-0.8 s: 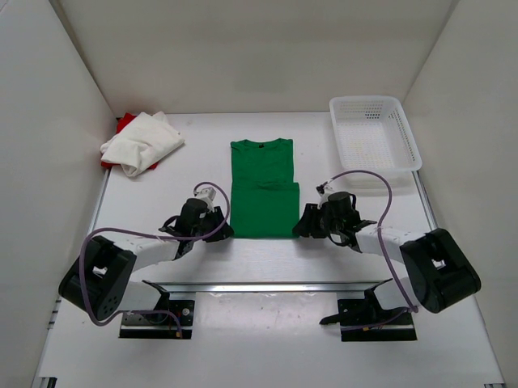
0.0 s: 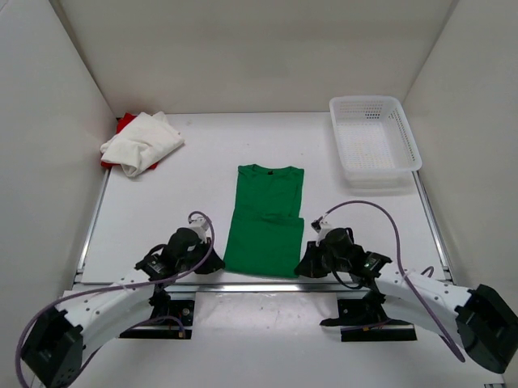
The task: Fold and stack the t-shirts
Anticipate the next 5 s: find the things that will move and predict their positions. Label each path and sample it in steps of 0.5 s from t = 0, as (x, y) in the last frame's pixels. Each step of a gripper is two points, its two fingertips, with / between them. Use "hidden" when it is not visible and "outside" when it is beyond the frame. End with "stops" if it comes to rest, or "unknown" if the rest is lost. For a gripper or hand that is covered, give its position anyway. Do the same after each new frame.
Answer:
green t-shirt: (266, 222) (269, 195) (270, 187) (267, 190) (263, 193) (261, 195) (260, 198) (261, 198) (275, 195) (220, 121) (164, 128)
robot's left gripper: (224, 263)/(224, 263) (235, 178)/(235, 178) (241, 161)/(241, 161) (244, 163)/(249, 161) (246, 210)/(249, 209) (242, 185)/(245, 184) (225, 185)/(228, 182) (217, 200)/(229, 193) (247, 196)/(247, 196) (220, 108)/(220, 108) (131, 174)/(138, 156)
robot's right gripper: (295, 270)/(296, 270) (303, 187)/(304, 187) (301, 164)/(303, 165) (289, 169)/(291, 170) (285, 211)/(287, 211) (275, 176)/(277, 176) (274, 180)/(275, 180) (268, 170)/(276, 171) (278, 183)/(286, 184) (296, 198)/(303, 199) (287, 210)/(294, 210)

